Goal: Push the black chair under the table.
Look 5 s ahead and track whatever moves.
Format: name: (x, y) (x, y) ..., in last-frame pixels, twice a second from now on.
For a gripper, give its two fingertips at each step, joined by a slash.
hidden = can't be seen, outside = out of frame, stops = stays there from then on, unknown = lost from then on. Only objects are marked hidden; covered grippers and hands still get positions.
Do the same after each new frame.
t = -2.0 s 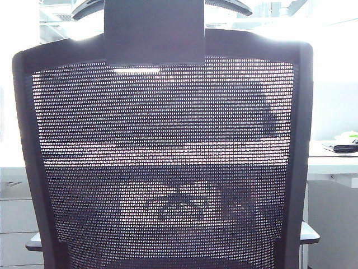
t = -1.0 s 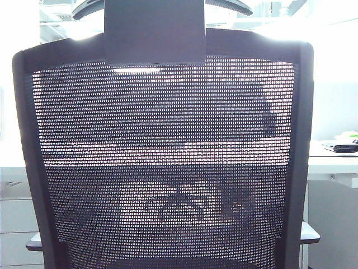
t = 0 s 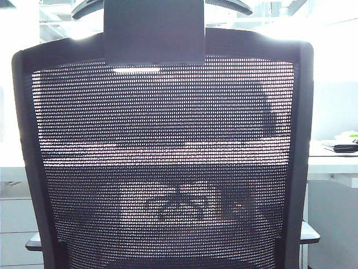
robot's left gripper: (14, 9)/(14, 9) (26, 72)/(26, 72) (28, 80)/(28, 80) (34, 71)/(34, 71) (30, 73)/(30, 73) (38, 85)/(38, 85) (38, 80)/(38, 80) (45, 81)/(45, 81) (58, 85)/(58, 85) (71, 94)/(71, 94) (84, 98)/(84, 98)
robot's right gripper: outside (266, 19)/(266, 19) (276, 63)/(276, 63) (275, 70)/(275, 70) (279, 68)/(279, 68) (270, 75)/(270, 75) (275, 74)/(275, 74) (268, 81)/(268, 81) (261, 89)/(261, 89) (248, 89)/(248, 89) (245, 93)/(245, 93)

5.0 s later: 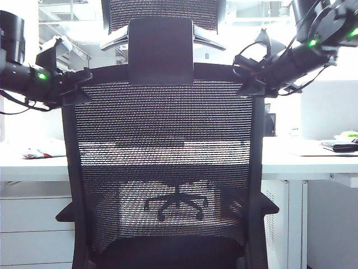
robot's left gripper: (83, 98)/(83, 98) (89, 99)/(89, 99) (92, 99)/(92, 99) (93, 100)/(93, 100) (98, 98)/(98, 98) (87, 86)/(87, 86) (31, 21)/(31, 21) outside outside stops
robot's right gripper: (245, 93)/(245, 93) (242, 94)/(242, 94) (238, 95)/(238, 95) (231, 101)/(231, 101) (229, 103)/(229, 103) (235, 91)/(235, 91) (284, 23)/(284, 23) outside outside outside outside

